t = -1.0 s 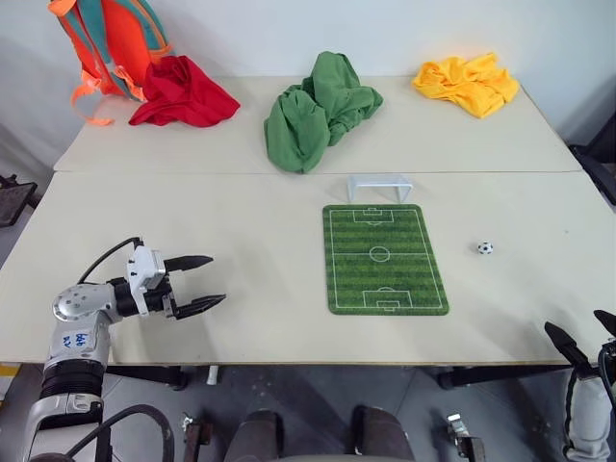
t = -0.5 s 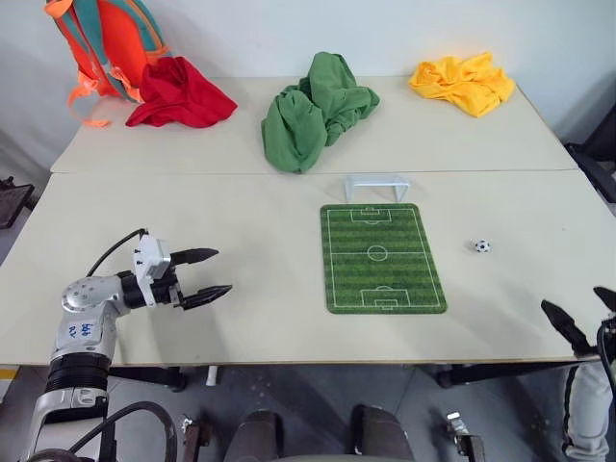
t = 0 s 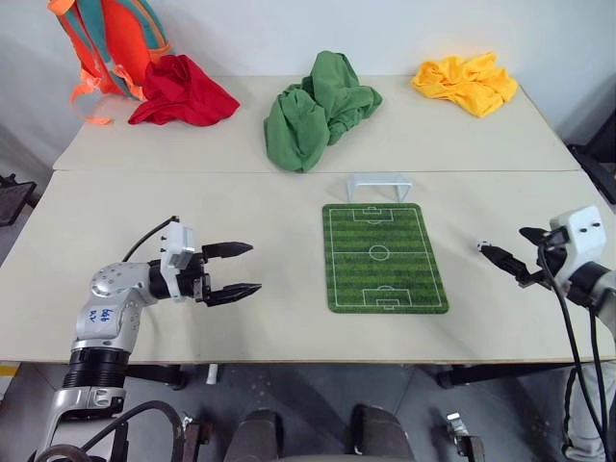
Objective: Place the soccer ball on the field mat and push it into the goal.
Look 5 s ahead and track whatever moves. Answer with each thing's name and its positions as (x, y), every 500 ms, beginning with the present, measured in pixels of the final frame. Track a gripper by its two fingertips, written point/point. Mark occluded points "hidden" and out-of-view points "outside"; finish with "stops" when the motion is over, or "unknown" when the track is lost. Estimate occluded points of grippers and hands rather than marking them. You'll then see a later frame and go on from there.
small soccer ball: (485, 247) (484, 246) (476, 244) (382, 270) (379, 294) (382, 298) (381, 298) (382, 298) (381, 254) (381, 210) (379, 182)
left gripper: (254, 247)/(262, 286) (251, 263)/(261, 303) (251, 257)/(261, 298) (256, 267)/(261, 311) (266, 279)/(268, 328) (269, 283)/(271, 333) (272, 278)/(275, 328) (276, 277)/(278, 327) (264, 259)/(271, 304) (252, 242)/(264, 281) (235, 225)/(253, 258)
right gripper: (478, 246)/(519, 230) (454, 250)/(483, 237) (460, 244)/(471, 236) (368, 276)/(371, 262) (366, 304)/(366, 285) (370, 312)/(371, 284) (371, 303)/(371, 269) (367, 308)/(366, 302) (399, 285)/(402, 276) (432, 262)/(438, 250) (462, 255)/(475, 236)

